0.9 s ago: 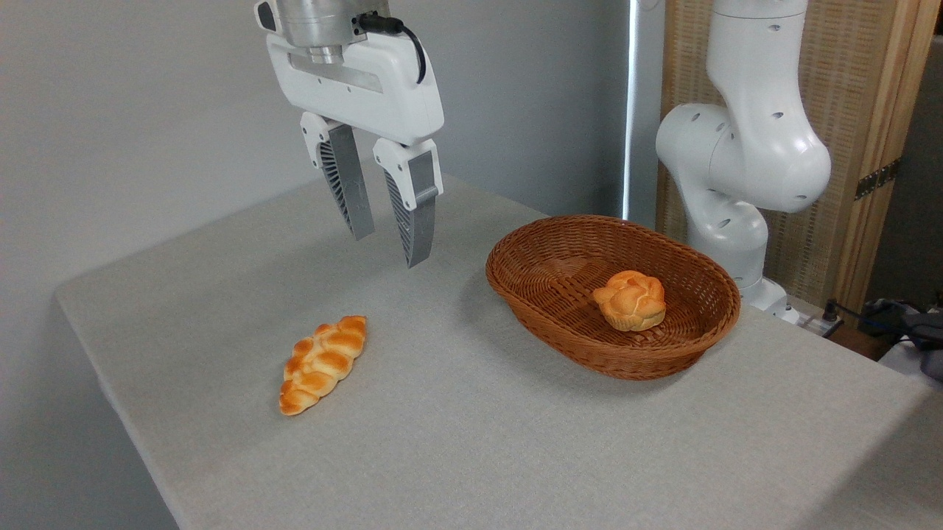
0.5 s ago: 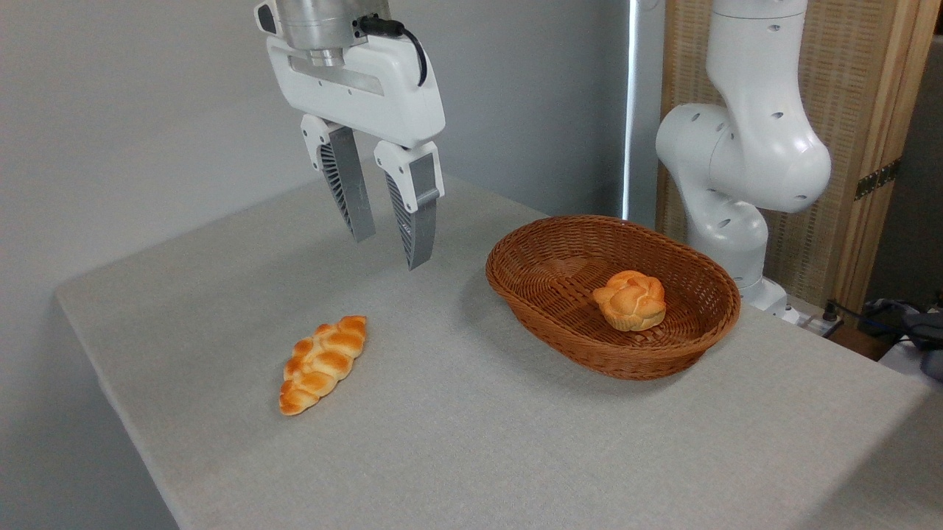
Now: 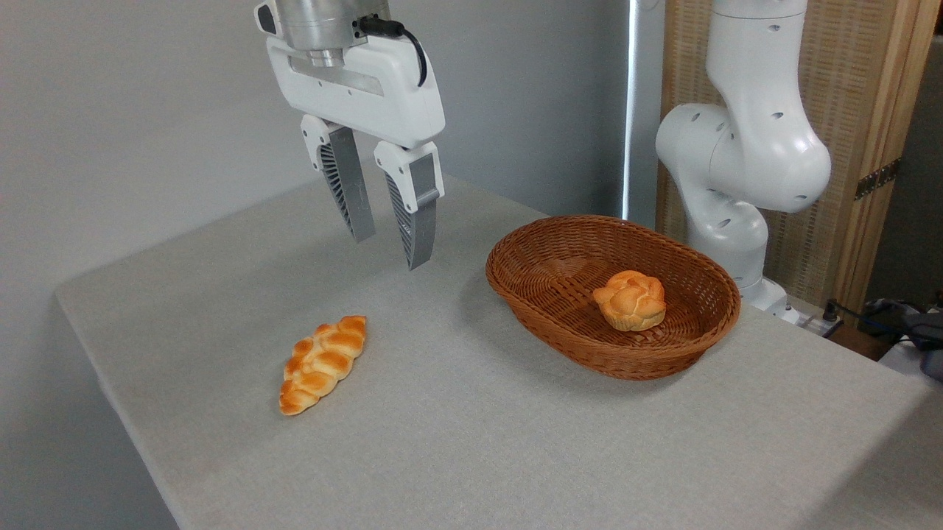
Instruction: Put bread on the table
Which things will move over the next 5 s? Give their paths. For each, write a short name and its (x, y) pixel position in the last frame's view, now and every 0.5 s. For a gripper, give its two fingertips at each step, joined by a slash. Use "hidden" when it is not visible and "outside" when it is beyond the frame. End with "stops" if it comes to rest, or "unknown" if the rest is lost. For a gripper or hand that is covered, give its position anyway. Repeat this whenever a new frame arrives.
round bread roll: (631, 300) (631, 300) (631, 300) (631, 300) (631, 300) (631, 300) (631, 300) (631, 300) (630, 300) (622, 296) (592, 272)
robot gripper: (362, 239)/(417, 266) (363, 238)/(418, 266) (364, 237)/(418, 266) (410, 224)/(463, 253) (485, 208)/(533, 239) (589, 230)/(625, 263) (613, 259)/(652, 291) (610, 277)/(645, 312) (616, 284)/(649, 317) (613, 285)/(636, 308) (584, 259)/(604, 281)

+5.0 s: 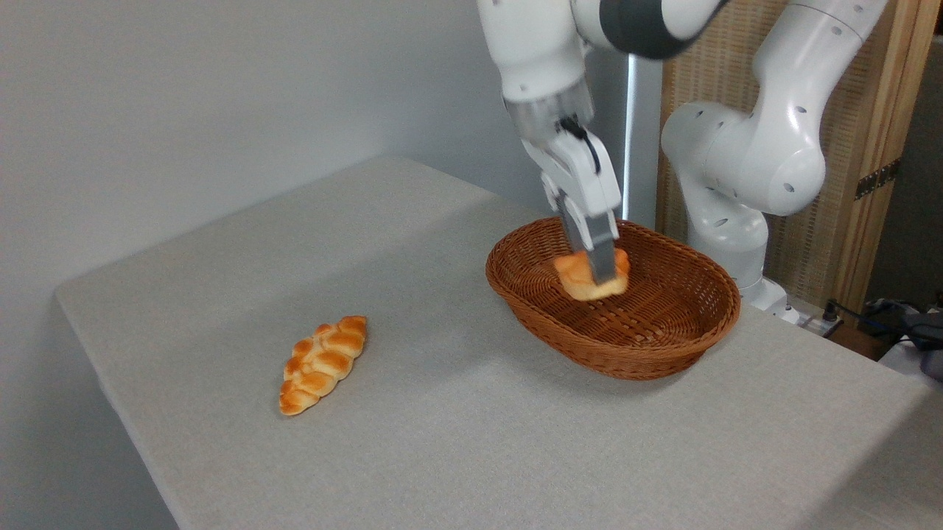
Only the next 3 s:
round bread roll: (592, 272) (525, 317) (458, 362) (390, 406) (387, 430) stops
robot gripper: (584, 259)/(604, 281) (518, 304)/(534, 327) (453, 348)/(465, 373) (387, 393)/(395, 420) (383, 381)/(395, 425) (371, 305)/(405, 340) (359, 228)/(415, 255)

